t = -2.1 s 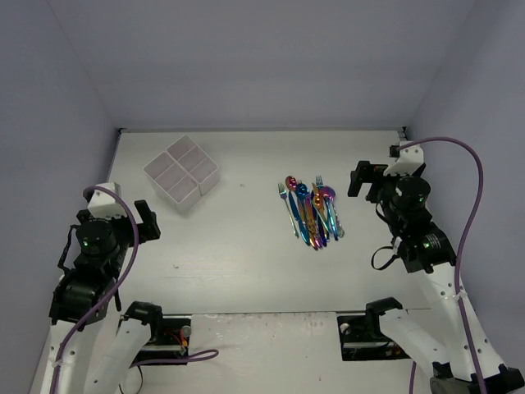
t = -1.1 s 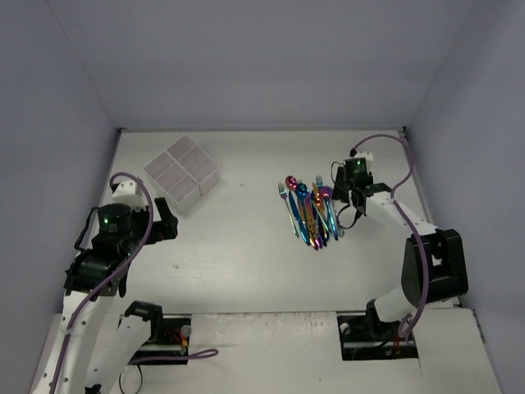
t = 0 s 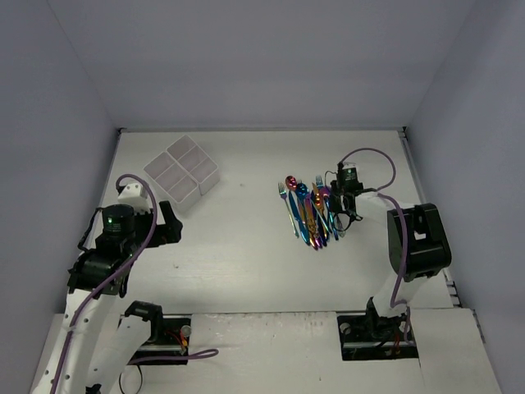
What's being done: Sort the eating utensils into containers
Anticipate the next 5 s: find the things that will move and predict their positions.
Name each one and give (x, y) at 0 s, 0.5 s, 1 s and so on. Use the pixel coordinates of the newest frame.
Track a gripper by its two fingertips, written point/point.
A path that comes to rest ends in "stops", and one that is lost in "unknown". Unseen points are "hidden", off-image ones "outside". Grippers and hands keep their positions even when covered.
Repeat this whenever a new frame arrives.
iridescent spoon with ornate handle: (332, 210) (338, 197) (333, 184) (286, 192) (263, 201) (255, 195) (231, 189) (195, 160) (201, 148) hidden hidden
robot's left gripper: (149, 228)/(181, 224) (151, 229)/(183, 224) (161, 221)/(191, 216) (202, 182)/(226, 175) (238, 176)/(249, 170) (246, 169)/(248, 168) (222, 161)/(225, 160) (193, 136)/(196, 135) (198, 127)/(201, 126) (206, 145)/(209, 144) (197, 154)/(216, 147)
robot's right gripper: (332, 208)/(338, 209) (338, 203)/(340, 203) (324, 185)/(326, 184) (267, 193)/(268, 191) (254, 198)/(256, 197) (250, 201)/(259, 192) (258, 207)/(285, 188) (288, 200)/(320, 189) (300, 200)/(332, 192) (303, 200)/(336, 194) (307, 202)/(339, 200)

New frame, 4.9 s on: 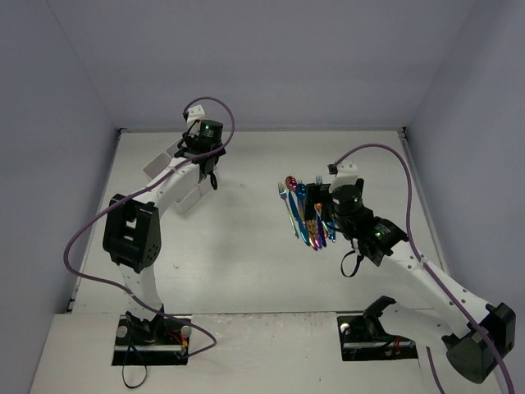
iridescent spoon with smooth handle: (330, 214) (330, 214) (330, 214) (330, 214) (330, 213) (324, 193) (281, 201) (273, 202) (267, 201) (246, 191) (205, 153)
robot's left gripper: (201, 152)/(213, 147) (192, 143)/(217, 136) (174, 176)/(202, 172) (170, 202)/(197, 199) (172, 206)/(199, 203) (190, 193)/(215, 190) (232, 174)/(250, 168) (256, 173)/(265, 169) (261, 170)/(263, 169) (239, 161)/(242, 160) (204, 128)/(207, 127)
robot's right gripper: (306, 201)/(338, 197) (313, 204)/(341, 204) (327, 206)/(338, 207) (329, 208)/(334, 209) (329, 204)/(331, 205) (314, 180)/(316, 180) (278, 195)/(279, 193) (270, 198)/(272, 196) (267, 199)/(272, 194) (269, 201)/(296, 185) (289, 204)/(320, 195)

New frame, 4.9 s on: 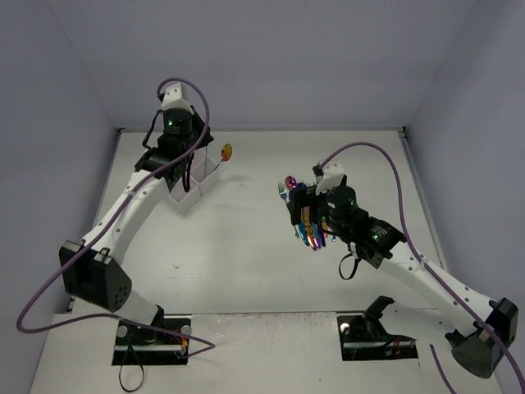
iridescent spoon with smooth handle: (205, 153) (204, 155) hidden hidden (216, 163) stops
robot's left gripper: (204, 129)/(208, 127) (202, 126)/(205, 125) (206, 142)/(209, 141) (208, 147)/(217, 144) (204, 148)/(222, 142) (198, 141)/(222, 133) (175, 172)/(202, 167) (167, 209)/(194, 205) stops
robot's right gripper: (288, 204)/(319, 194) (293, 206)/(325, 197) (300, 205)/(332, 199) (303, 207)/(335, 202) (302, 208)/(333, 203) (302, 211)/(331, 207) (318, 207)/(330, 208) (317, 212)/(323, 213) (315, 211)/(321, 211) (313, 212)/(318, 212) (314, 212)/(316, 212)

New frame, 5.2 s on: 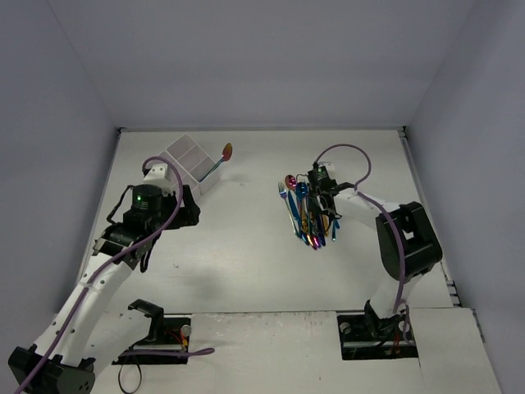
gold spoon with ornate handle: (318, 214) (298, 200) (269, 203) (263, 202) (237, 185) (201, 156) (201, 156) (205, 164) (208, 167) stops
robot's left gripper: (171, 212)/(197, 209) (196, 194)/(220, 193) (241, 184)/(260, 187) (253, 184)/(256, 185) (222, 167)/(225, 168) (196, 138)/(199, 139) (202, 138)/(204, 139) (210, 157)/(213, 160) (205, 152)/(217, 162) (173, 142)/(199, 145) (167, 209)/(193, 208)
robot's right gripper: (314, 210)/(315, 210) (292, 195)/(294, 195) (264, 202)/(266, 200) (262, 203)/(266, 200) (264, 204)/(293, 189) (290, 205)/(321, 196) (299, 205)/(330, 197) (298, 208)/(329, 200) (297, 211)/(328, 204) (298, 212)/(316, 210) (299, 207)/(305, 207)

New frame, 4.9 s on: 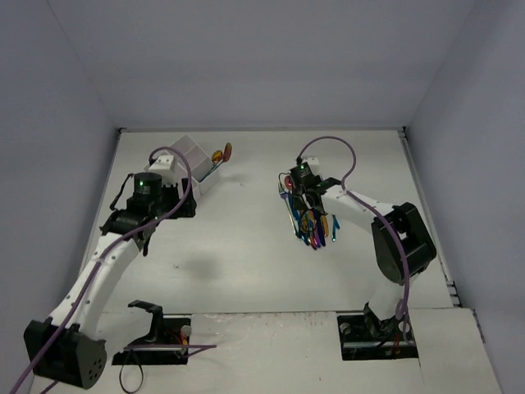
blue spoon: (306, 212) (306, 212) (306, 212) (306, 212) (306, 212) (306, 212) (306, 212) (306, 212) (306, 212) (303, 209) (287, 200)
robot's left gripper: (169, 204)/(195, 204) (164, 214)/(190, 213) (163, 219)/(189, 218) (163, 219)/(189, 219) (163, 219)/(189, 219) (164, 220)/(190, 219) (164, 220)/(190, 219) (165, 220)/(191, 220) (165, 220)/(191, 220) (170, 220)/(195, 220) (196, 196)/(218, 196)
robot's right gripper: (298, 205)/(305, 205) (300, 208)/(303, 208) (300, 205)/(304, 205) (296, 199)/(299, 199) (299, 200)/(302, 201) (301, 199)/(304, 199) (302, 200)/(304, 200) (301, 201)/(304, 200) (304, 200)/(305, 200) (305, 197)/(307, 197) (281, 189)/(283, 189)

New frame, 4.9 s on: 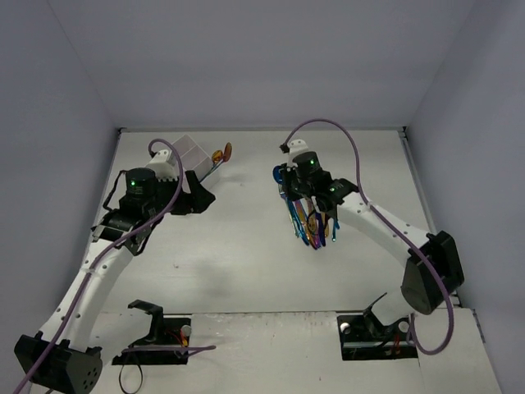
blue spoon: (289, 199) (273, 203) (271, 205) (252, 191) (224, 170) (198, 151) (204, 154) (209, 156) stops
robot's left gripper: (193, 198)/(215, 197) (236, 183)/(256, 184) (260, 181)/(263, 181) (231, 168)/(235, 169) (191, 121)/(194, 123) (201, 129)/(204, 131) (209, 138)/(213, 141) (205, 138)/(219, 148) (173, 146)/(199, 149) (168, 204)/(193, 203) (168, 210)/(193, 209)
robot's right gripper: (283, 188)/(285, 187) (264, 191)/(265, 190) (265, 194)/(267, 193) (262, 196)/(287, 183) (296, 197)/(327, 189) (302, 204)/(333, 195) (302, 206)/(333, 196) (298, 210)/(327, 201) (298, 196)/(308, 194) (294, 195)/(302, 193) (292, 189)/(296, 188)

